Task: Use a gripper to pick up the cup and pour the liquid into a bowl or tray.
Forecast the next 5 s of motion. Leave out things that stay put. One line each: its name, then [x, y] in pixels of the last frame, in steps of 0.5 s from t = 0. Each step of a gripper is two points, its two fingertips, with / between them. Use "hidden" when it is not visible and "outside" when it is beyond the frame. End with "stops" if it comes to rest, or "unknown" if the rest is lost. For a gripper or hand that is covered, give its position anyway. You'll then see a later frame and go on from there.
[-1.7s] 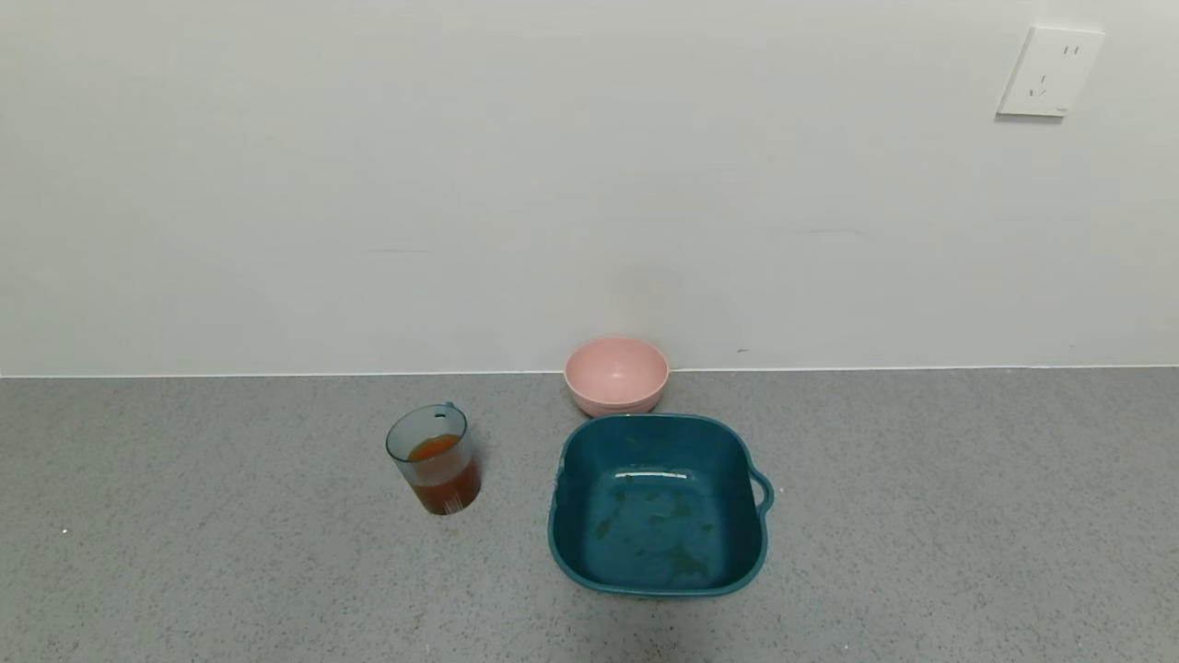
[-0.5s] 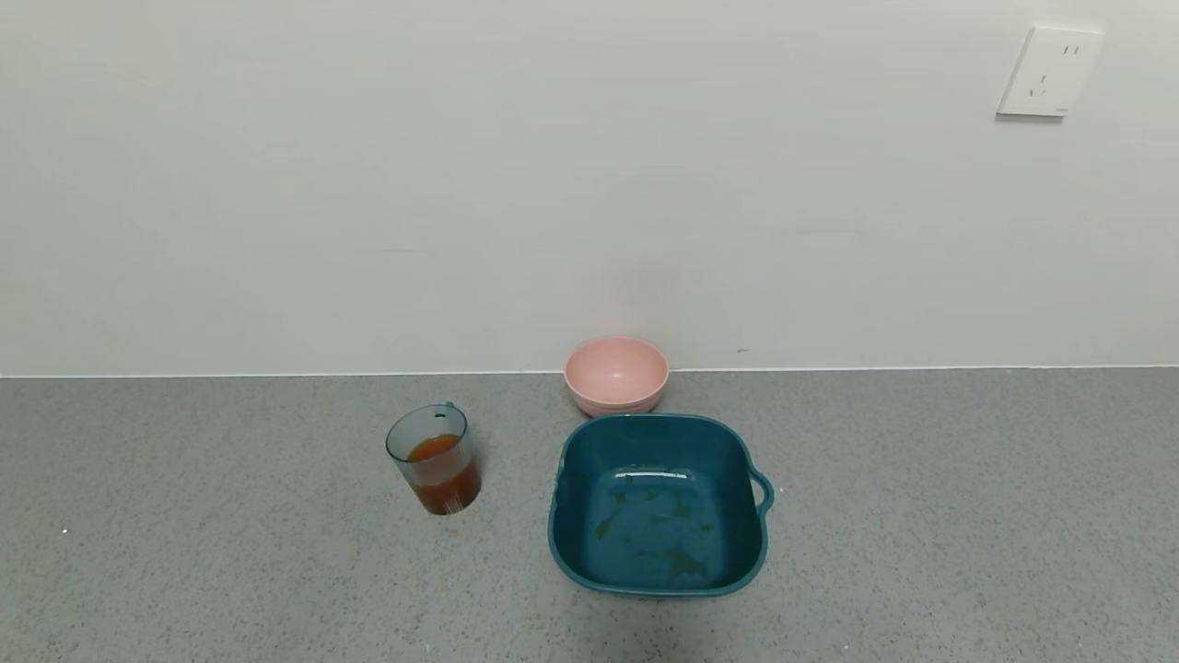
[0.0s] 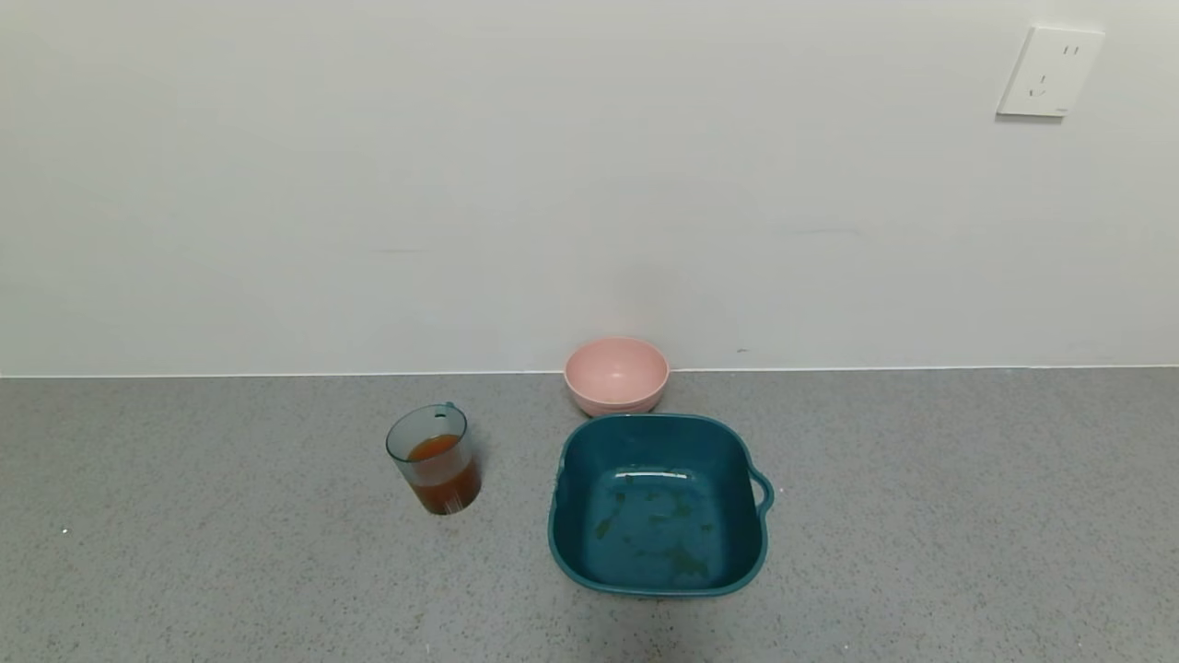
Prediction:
translucent blue cup: [435, 460] [435, 460] [435, 460] [435, 460] [435, 460] [436, 459] [436, 459] [438, 455] [432, 453] [446, 431] [462, 405]
robot's left gripper: outside outside/[125, 616] [180, 519]/[296, 529] [282, 531]/[375, 550] [359, 507]/[439, 529] [397, 480]/[470, 498] [406, 461]/[477, 476] [417, 465]/[468, 477] [408, 462]/[459, 475] [399, 451]/[453, 474] [420, 405]/[476, 441]

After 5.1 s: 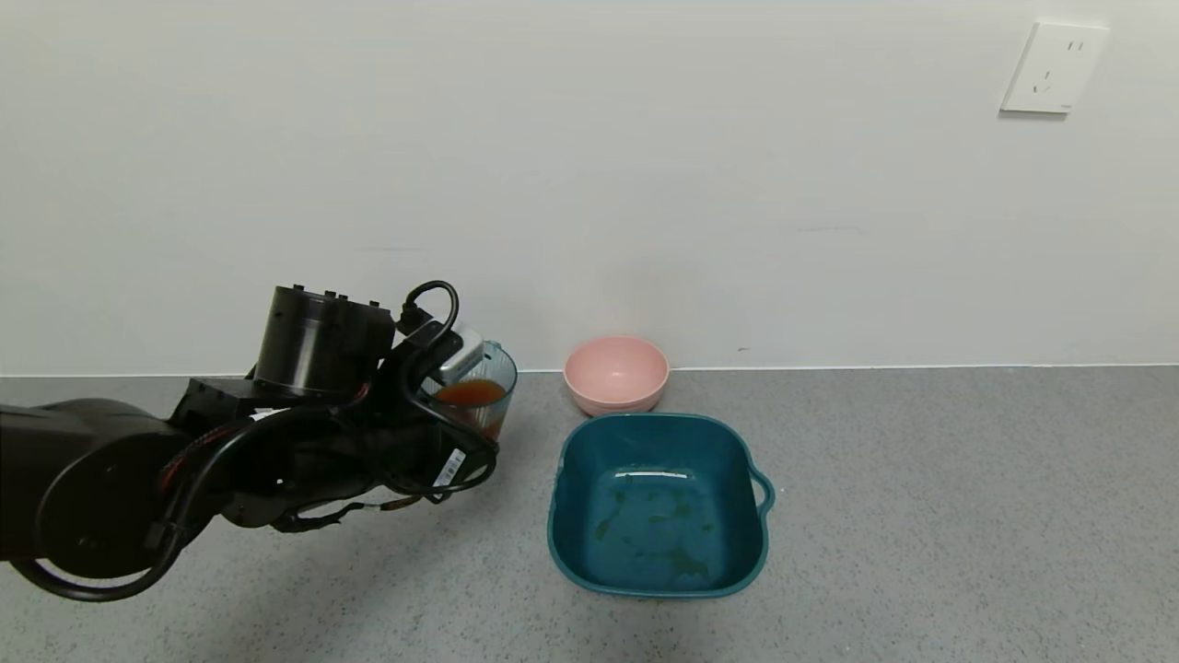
translucent blue cup: [472, 405] [510, 412] [531, 417] [543, 426] [554, 441] [556, 461] [552, 463] [548, 448] [543, 433] [544, 418] [547, 404]
robot's left gripper: [427, 403]/[482, 440] [467, 403]/[516, 451] [486, 406]/[521, 464] [480, 399]/[504, 462] [497, 397]/[510, 464] [513, 409]/[512, 478] [512, 414]/[502, 484] [508, 391]/[481, 458] [527, 371]/[488, 436] [549, 360]/[507, 425] [531, 349]/[517, 424]

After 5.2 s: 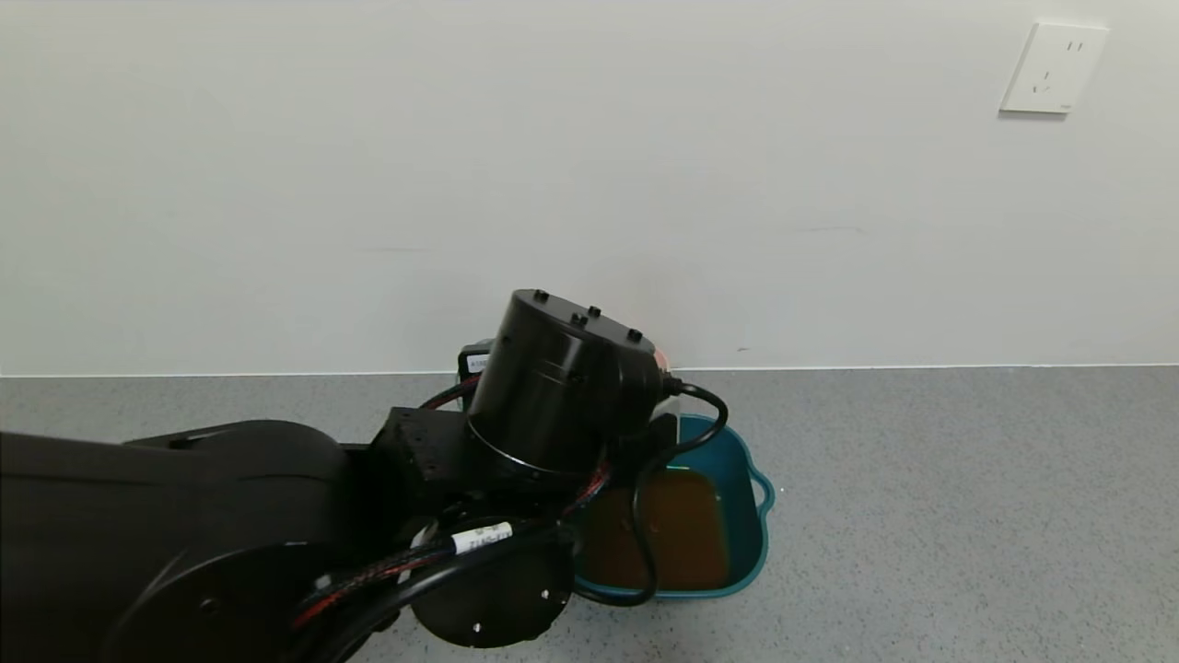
translucent blue cup: [549, 398] [428, 370] [384, 404] [382, 474] [396, 510] [406, 540] [411, 544] [416, 547] [404, 549] [391, 551] [381, 554]
robot's left gripper: [505, 338]/[514, 416] [368, 328]/[425, 399] [293, 400]/[386, 432] [333, 489]/[419, 500] [352, 528]/[432, 533] [358, 559]/[433, 564] [380, 565]/[450, 568] [373, 574]/[448, 579] [356, 561]/[448, 563] [341, 549]/[441, 555] [254, 526]/[378, 544]

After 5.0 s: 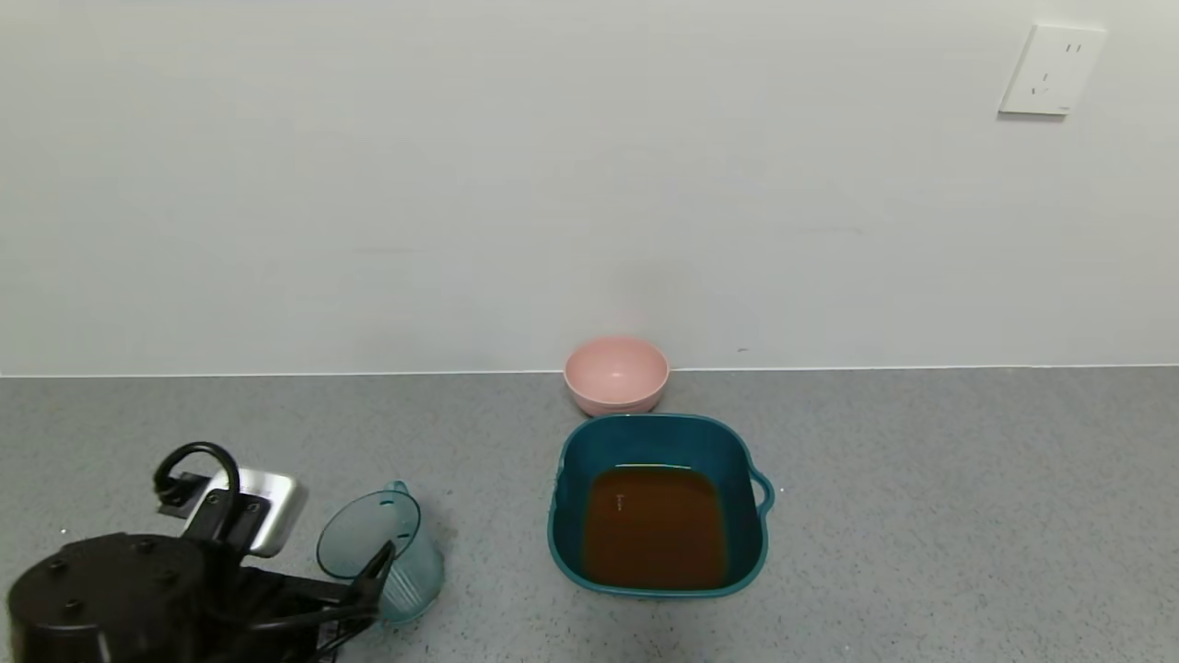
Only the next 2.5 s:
robot's left gripper: [254, 526]/[378, 544] [33, 614]/[196, 646] outside outside outside outside

